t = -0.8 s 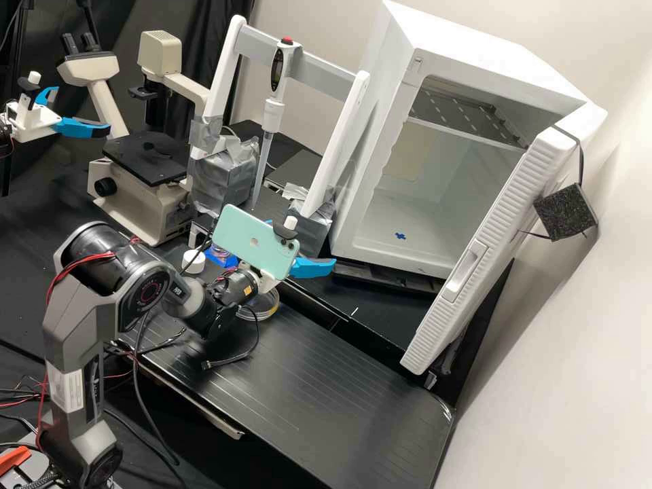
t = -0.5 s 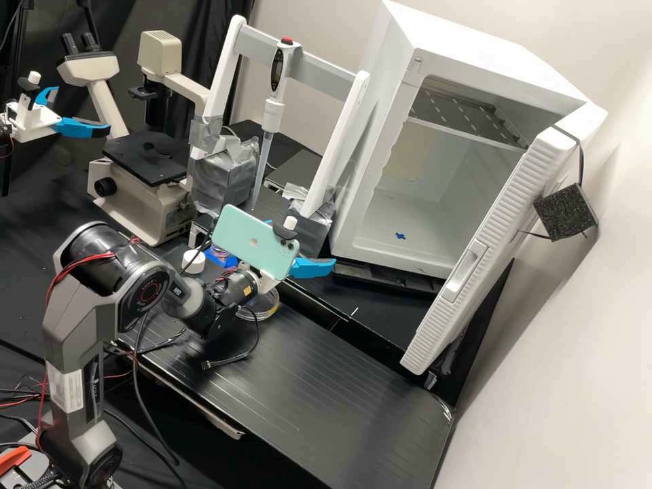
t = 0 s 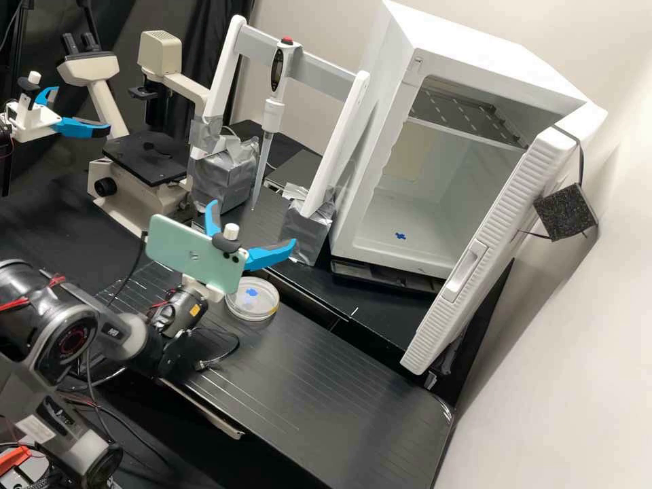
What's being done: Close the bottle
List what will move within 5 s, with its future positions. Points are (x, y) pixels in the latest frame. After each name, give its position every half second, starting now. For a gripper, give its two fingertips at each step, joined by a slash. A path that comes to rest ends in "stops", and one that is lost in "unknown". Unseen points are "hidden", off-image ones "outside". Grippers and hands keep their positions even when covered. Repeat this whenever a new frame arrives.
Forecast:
white bottle cap: hidden (194, 262) (194, 262) (194, 262) (194, 262) (194, 262) (196, 259) (202, 255) (210, 235) (217, 227) (221, 232)
robot's right gripper: (292, 244)/(216, 206) (232, 249)/(148, 231) (213, 252)/(197, 248) (213, 251)/(197, 247) (204, 245)/(188, 241) (203, 248)/(187, 244) (210, 250)/(194, 246) (212, 250)/(196, 246) (227, 223)/(211, 218) (231, 219)/(215, 214) (234, 225)/(219, 220)

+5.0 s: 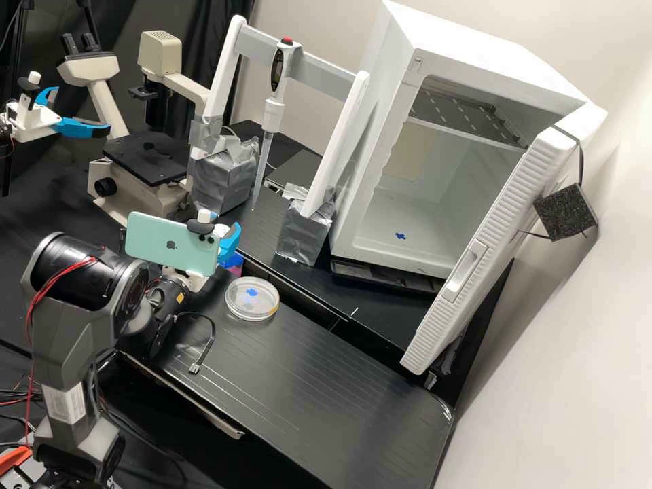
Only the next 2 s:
robot's right gripper: (234, 225)/(219, 220) (235, 227)/(220, 222) (239, 232)/(224, 227) (239, 229)/(224, 224) (265, 243)/(190, 217)

